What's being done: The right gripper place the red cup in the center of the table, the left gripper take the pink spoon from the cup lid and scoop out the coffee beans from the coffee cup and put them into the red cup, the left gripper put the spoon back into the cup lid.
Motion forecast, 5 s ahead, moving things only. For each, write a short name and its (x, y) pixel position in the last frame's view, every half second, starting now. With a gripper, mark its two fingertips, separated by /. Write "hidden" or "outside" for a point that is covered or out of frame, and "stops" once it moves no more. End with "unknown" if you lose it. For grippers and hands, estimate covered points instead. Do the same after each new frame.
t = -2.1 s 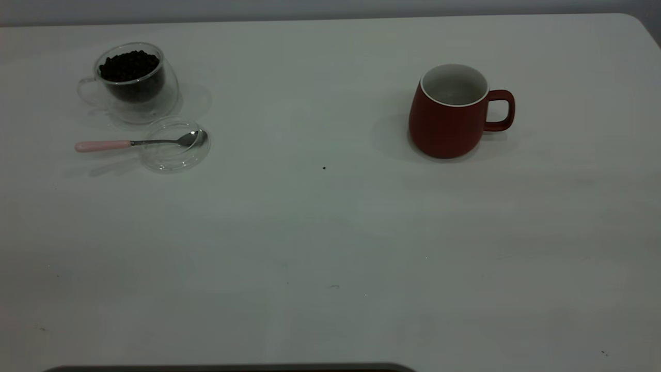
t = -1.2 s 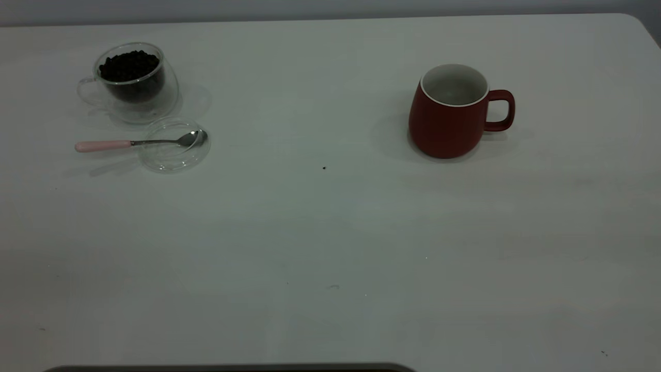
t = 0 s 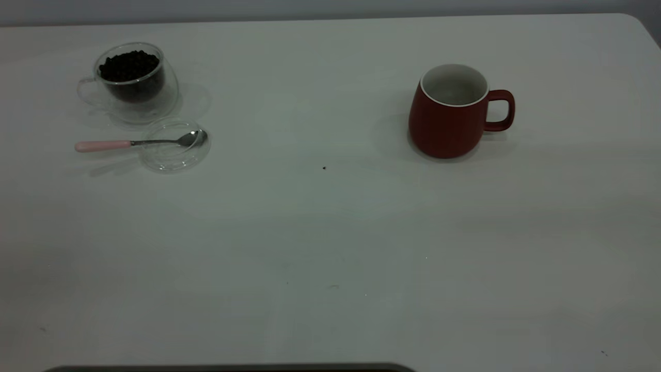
red cup: (456, 111) (456, 111) (456, 111) (456, 111) (422, 108) (363, 105) (316, 110) stops
robot's right gripper: outside outside (546, 71)/(559, 41) (496, 98)/(505, 70) (473, 132)/(482, 106) (376, 132)/(384, 105) (358, 125)/(370, 99) (601, 118)/(630, 106) outside outside outside

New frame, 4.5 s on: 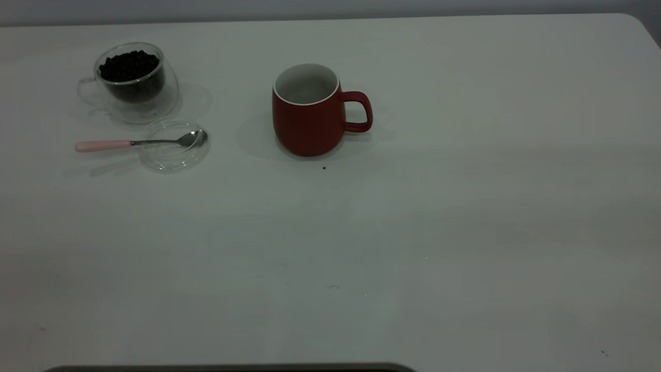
robot's left gripper: outside outside outside outside outside outside outside (25, 151)/(37, 129) (48, 145)/(62, 116) (91, 159)/(105, 130) (111, 164)/(125, 135)

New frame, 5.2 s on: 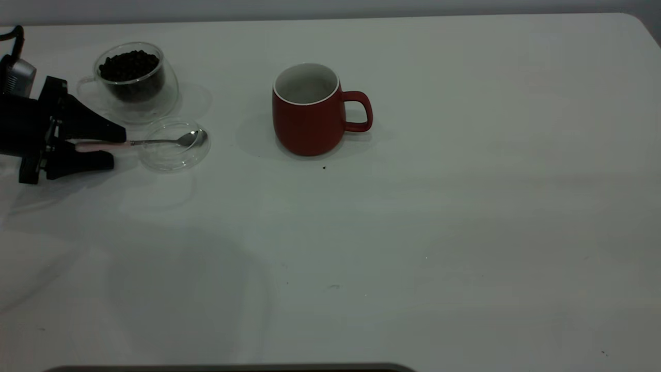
pink-handled spoon: (142, 143) (140, 141) (138, 137) (130, 122) (112, 108) (87, 79) (63, 50) (74, 65) (80, 71) (83, 70) (72, 61)
robot's left gripper: (112, 163)/(124, 136) (116, 154)/(121, 142) (115, 149)/(119, 139) (106, 128)/(108, 121) (77, 92)/(80, 86) (23, 21)/(27, 16) (30, 45)/(33, 40) (44, 66)/(47, 62) (52, 73)/(55, 68) (55, 72)/(57, 66) (44, 69)/(46, 62)

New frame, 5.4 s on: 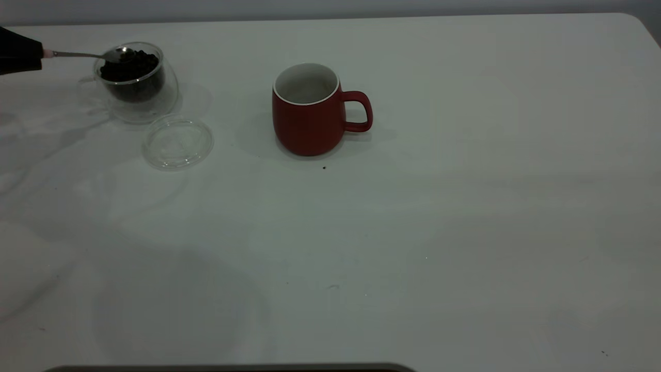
pink-handled spoon: (64, 54) (82, 39) (131, 44) (189, 53) (246, 62) (253, 48) (159, 28) (122, 87) (127, 115) (135, 129) (143, 140)
robot's left gripper: (36, 59)/(37, 52) (45, 45)/(45, 37) (125, 38)/(125, 30) (201, 49)/(203, 42) (224, 62)/(227, 57) (232, 51)/(235, 48) outside (86, 93)/(88, 87) (100, 135)/(102, 130) (100, 137)/(104, 130) (96, 145)/(107, 123)

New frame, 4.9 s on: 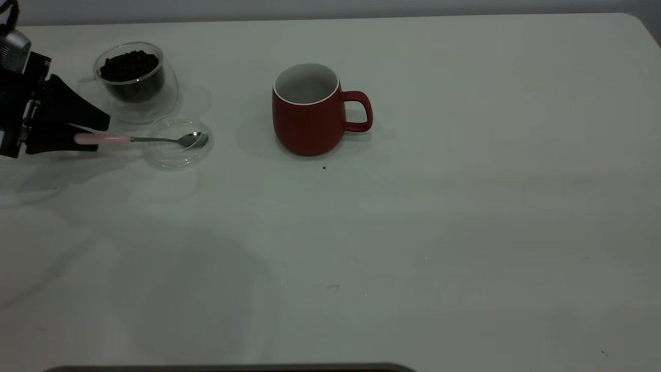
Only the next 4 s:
robot's left gripper: (96, 144)/(107, 123) (69, 133)/(83, 112) outside outside outside outside outside outside outside

